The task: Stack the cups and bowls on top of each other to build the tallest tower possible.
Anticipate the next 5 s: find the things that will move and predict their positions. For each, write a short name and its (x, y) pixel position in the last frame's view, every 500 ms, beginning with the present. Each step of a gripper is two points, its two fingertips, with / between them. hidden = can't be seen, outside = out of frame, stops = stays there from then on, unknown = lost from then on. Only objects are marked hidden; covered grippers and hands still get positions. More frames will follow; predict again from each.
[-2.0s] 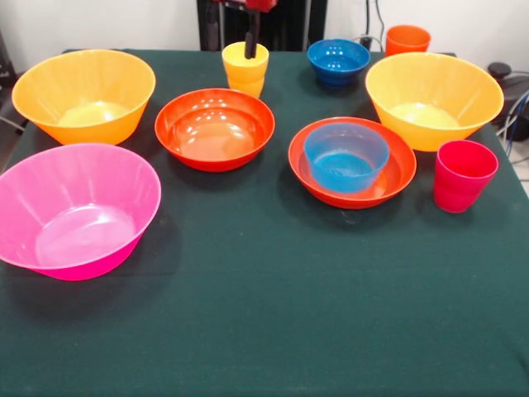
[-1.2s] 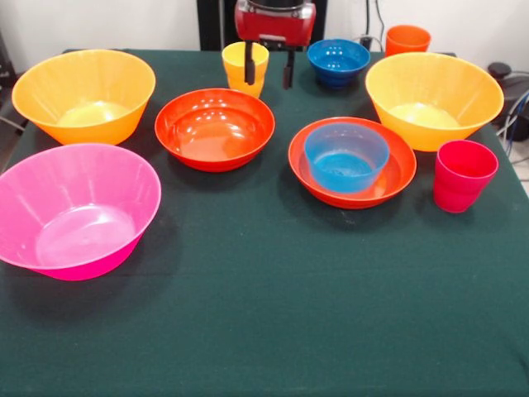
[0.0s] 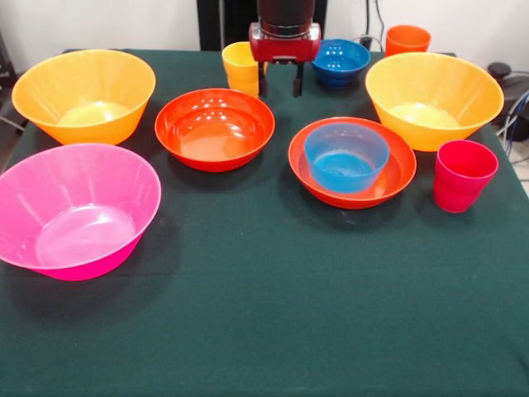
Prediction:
gripper: (296, 96)/(271, 95) (296, 97)/(270, 98) (292, 92)/(265, 92) (290, 98)/(263, 97) (280, 110)/(252, 110) (278, 117)/(251, 117) (283, 121)/(257, 121) (286, 124)/(260, 124) (284, 125)/(258, 125) stops

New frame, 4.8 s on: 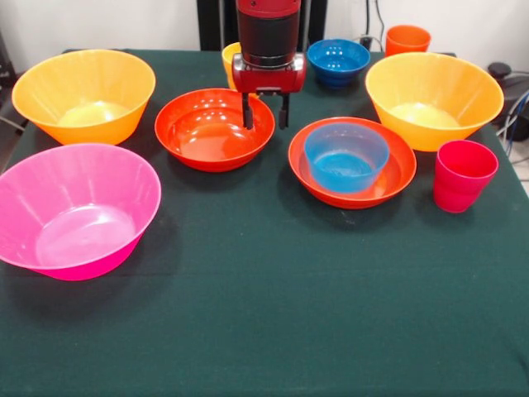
glossy red-orange bowl: (215, 130) (210, 131) (207, 131) (205, 130) (202, 101) (207, 75) (226, 60) (270, 56) (336, 62) (347, 69) (336, 74)
gripper: (282, 127)/(256, 127) (273, 129)/(262, 129) (267, 130)/(263, 130) (266, 130)/(262, 129) (255, 97)/(255, 97) (260, 59)/(260, 59) (282, 41)/(282, 41) (331, 36)/(331, 36) (396, 39)/(396, 39) (411, 47)/(411, 47) (398, 52)/(398, 52)

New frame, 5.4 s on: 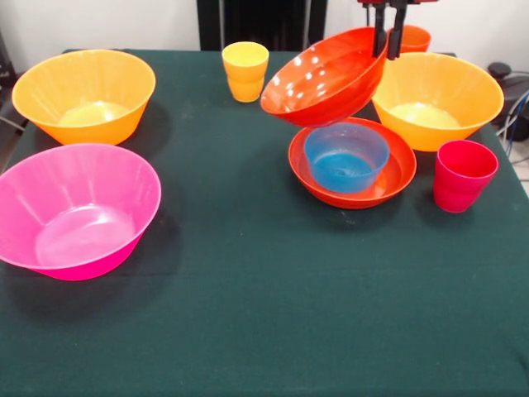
glossy red-orange bowl: (326, 79) (320, 80) (333, 79) (348, 78) (357, 83) (354, 96) (348, 112) (344, 115) (341, 119) (356, 131) (355, 131)
gripper: (390, 57)/(390, 57) (385, 58)/(385, 58) (398, 57)/(398, 57) (417, 54)/(417, 54) (429, 56)/(429, 56) (424, 75)/(424, 75) (416, 94)/(416, 94) (410, 97)/(410, 97) (409, 97)/(397, 96) (430, 97)/(395, 95) (436, 100)/(400, 97)

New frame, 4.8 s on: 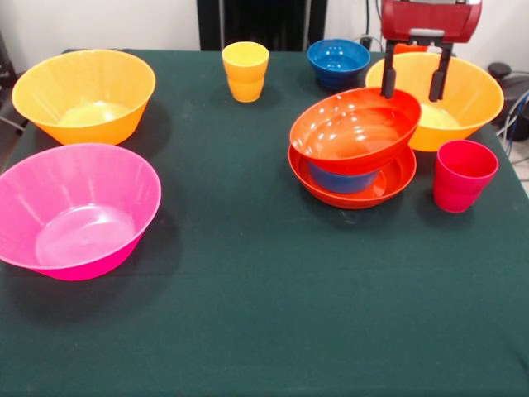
gripper: (435, 99)/(399, 97) (436, 100)/(400, 97) (435, 109)/(399, 106) (430, 119)/(396, 116) (425, 119)/(391, 116) (417, 126)/(384, 123) (416, 135)/(384, 131) (418, 124)/(386, 120) (411, 57)/(377, 54) (396, 26)/(361, 23) (363, 34)/(330, 30)

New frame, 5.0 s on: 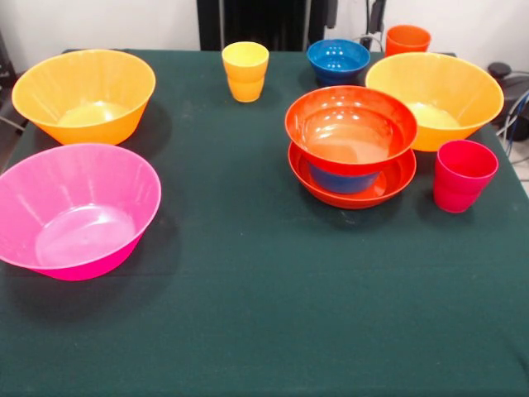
gripper: (369, 32)/(336, 27) (347, 36)/(315, 32) (319, 38)/(287, 33) (303, 40)/(271, 36) (313, 41)/(281, 37) (318, 41)/(285, 38) (322, 41)/(289, 38) stops

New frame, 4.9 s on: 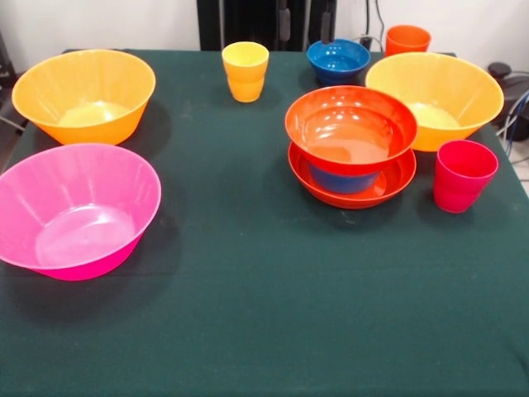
gripper: (325, 41)/(293, 38) (325, 41)/(293, 38) (354, 38)/(320, 37) (389, 29)/(357, 27) (388, 21)/(357, 19) (378, 19)/(347, 16) (379, 21)/(348, 18) (397, 24)/(367, 20) (399, 28)/(370, 23) (393, 40)/(364, 34) (395, 42)/(364, 36)

